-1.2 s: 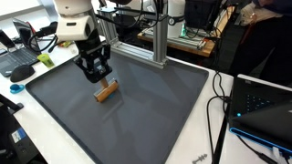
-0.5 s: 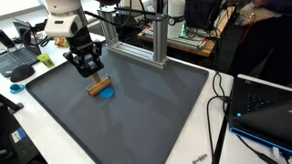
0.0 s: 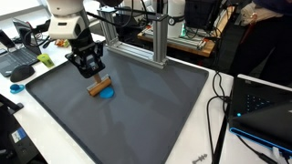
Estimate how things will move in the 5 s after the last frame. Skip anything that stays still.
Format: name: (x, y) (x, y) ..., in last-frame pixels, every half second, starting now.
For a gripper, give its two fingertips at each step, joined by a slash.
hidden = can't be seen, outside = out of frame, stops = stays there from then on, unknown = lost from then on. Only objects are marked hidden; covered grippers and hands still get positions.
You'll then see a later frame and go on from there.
wooden roller with black grip block: (96, 78) (104, 80) (112, 82) (115, 76) (104, 48) (106, 35) (114, 26) (122, 19) (132, 22) (138, 24) (141, 24)
gripper: (89, 72)/(98, 67) (101, 76)/(109, 70) (107, 79)/(115, 73) (109, 69)/(118, 63) (90, 33)/(103, 30) (95, 21)/(107, 20) (106, 15)/(116, 14) (114, 5)/(123, 5) (125, 9)/(134, 9) (132, 11)/(140, 11) (137, 12)/(145, 12)

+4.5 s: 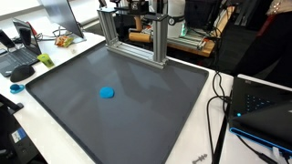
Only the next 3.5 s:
wooden roller with black grip block: (139, 24) (141, 24) (144, 24) stops
gripper: (132, 11)/(141, 11) (137, 12)/(145, 12) (139, 10)/(147, 11) (139, 10)/(148, 10) (137, 4)/(153, 6) outside outside outside

